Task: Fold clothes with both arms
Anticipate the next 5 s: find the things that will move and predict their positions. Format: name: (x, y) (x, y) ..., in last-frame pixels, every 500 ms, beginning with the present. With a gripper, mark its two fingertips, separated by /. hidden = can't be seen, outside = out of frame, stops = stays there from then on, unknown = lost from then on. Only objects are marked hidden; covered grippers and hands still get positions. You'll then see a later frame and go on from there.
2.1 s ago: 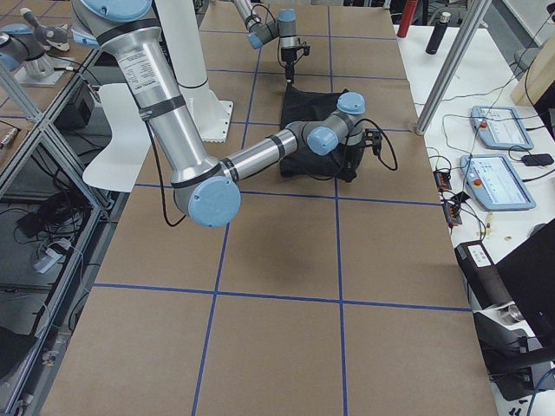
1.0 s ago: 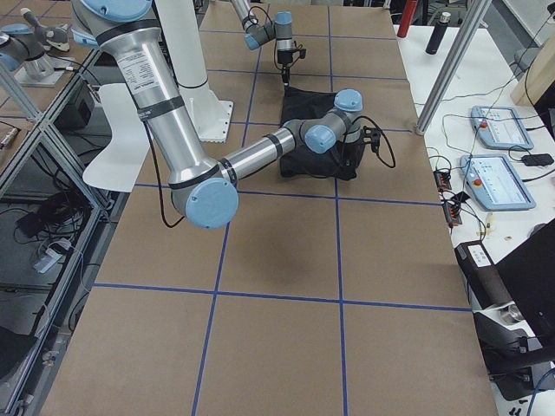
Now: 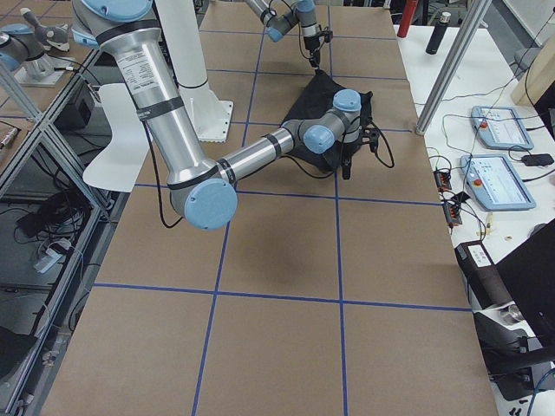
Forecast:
black cloth garment: (328, 121) (338, 116) (347, 112) stops
robot's left gripper: (315, 76)/(315, 76) (352, 73)/(352, 73) (375, 77)/(375, 77) (385, 68)/(383, 73) (386, 54)/(380, 63) (381, 53)/(375, 61) (376, 53)/(370, 61) (372, 56)/(367, 64) stops
robot's right gripper: (346, 160)/(346, 178) (345, 160)/(345, 179) (345, 160)/(346, 178) (345, 159)/(346, 177) (343, 154)/(341, 172) (337, 140)/(331, 158) (337, 131)/(330, 147) (330, 132)/(323, 145) (326, 134)/(319, 145) stops

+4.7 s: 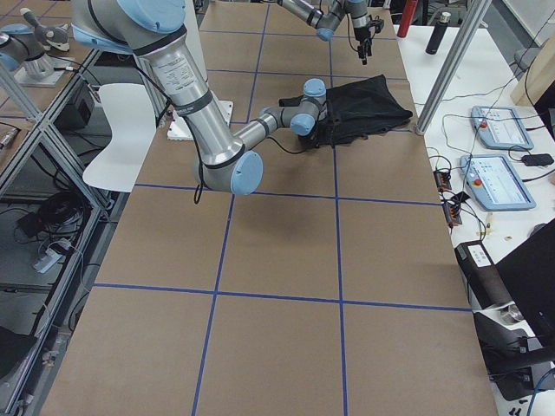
black cloth garment: (351, 110) (350, 110) (349, 110) (341, 113) (325, 118) (313, 122) (307, 124) stops
robot's right gripper: (324, 136)/(317, 147) (322, 137)/(318, 144) (320, 139)/(320, 139) (308, 128)/(307, 129) (276, 123)/(275, 124) (264, 133)/(264, 133) (269, 130)/(267, 136) (260, 120)/(259, 132) (260, 117)/(263, 126) (268, 120)/(273, 127) (271, 120)/(275, 127)

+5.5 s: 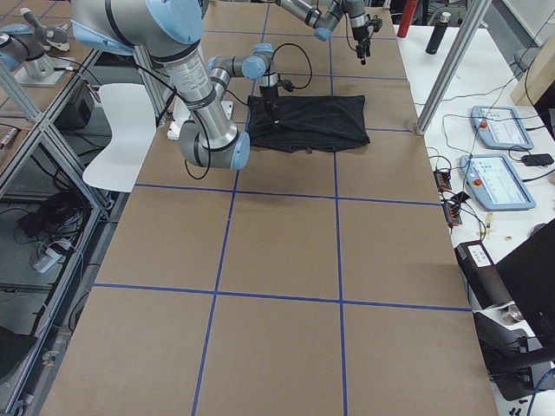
robot's right gripper: (271, 123)/(276, 128) (271, 123)/(276, 127) (270, 122)/(271, 123) (267, 121)/(269, 123) (262, 122)/(266, 125) (262, 125)/(266, 128) (264, 127)/(265, 127) (266, 126)/(266, 126) (262, 136)/(262, 136) (255, 143)/(256, 143) (261, 135)/(263, 141)

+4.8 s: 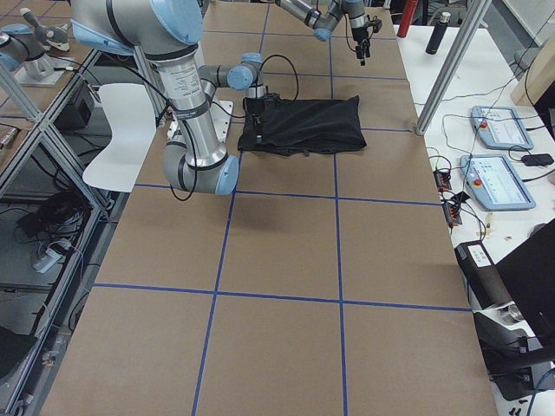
robot's left gripper: (368, 59)/(363, 66) (361, 63)/(357, 69) (324, 72)/(322, 74) (284, 80)/(284, 81) (258, 92)/(261, 92) (251, 97)/(256, 98) (246, 101)/(251, 102) stops
robot's right gripper: (256, 140)/(258, 144) (271, 123)/(272, 133) (275, 120)/(273, 134) (272, 123)/(269, 140) (271, 129)/(268, 147) (271, 128)/(268, 146) (271, 128)/(267, 146) (271, 128)/(267, 146) (270, 129)/(267, 147) (268, 133)/(264, 150) (266, 132)/(259, 149)

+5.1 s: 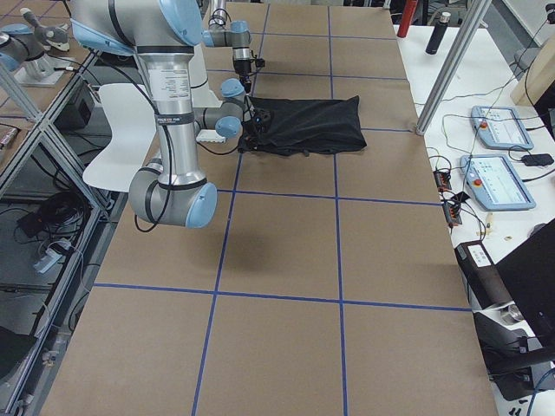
black cloth garment: (302, 127) (302, 127) (302, 126) (302, 126) (301, 125) (296, 124) (292, 122) (291, 121) (296, 122) (302, 124) (307, 125)
robot's left gripper: (247, 103)/(247, 103) (247, 102)/(247, 102) (247, 102)/(247, 102) (247, 102)/(247, 102) (246, 100)/(247, 101) (245, 98)/(245, 98) (241, 86)/(242, 86) (242, 73)/(242, 73) (264, 72)/(264, 72) (287, 77)/(288, 77) (307, 84)/(307, 85)
robot's right gripper: (266, 133)/(259, 149) (263, 140)/(257, 155) (263, 141)/(258, 154) (261, 146)/(261, 147) (261, 145)/(261, 146) (261, 139)/(261, 140) (249, 130)/(249, 131) (248, 117)/(248, 118) (267, 118)/(267, 119) (286, 117)/(285, 117) (303, 122)/(303, 122)

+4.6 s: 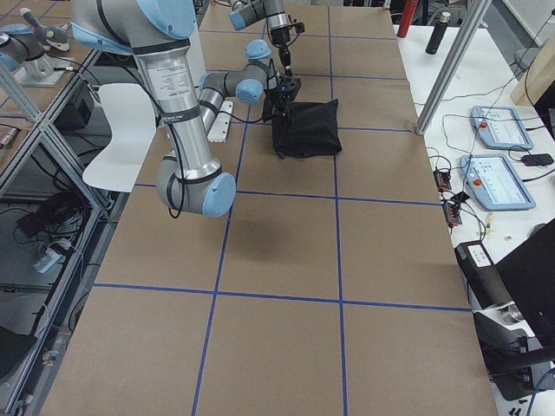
black cloth garment: (303, 124) (307, 125) (311, 126) (315, 128) (318, 129) (321, 130) stops
robot's left gripper: (290, 77)/(290, 77) (309, 85)/(309, 85) (319, 90)/(319, 90) (321, 92)/(321, 92) (321, 89)/(323, 93) (324, 81)/(325, 87) (324, 80)/(325, 85) (324, 79)/(325, 84) (323, 75)/(324, 80) stops
robot's right gripper: (288, 117)/(287, 118) (305, 122)/(305, 123) (318, 126)/(318, 127) (332, 131)/(332, 132) (341, 136)/(340, 138) (336, 113)/(331, 126) (305, 115)/(303, 123) (306, 122)/(306, 122) (316, 125)/(316, 125) (339, 124)/(339, 124) (364, 128)/(364, 128)

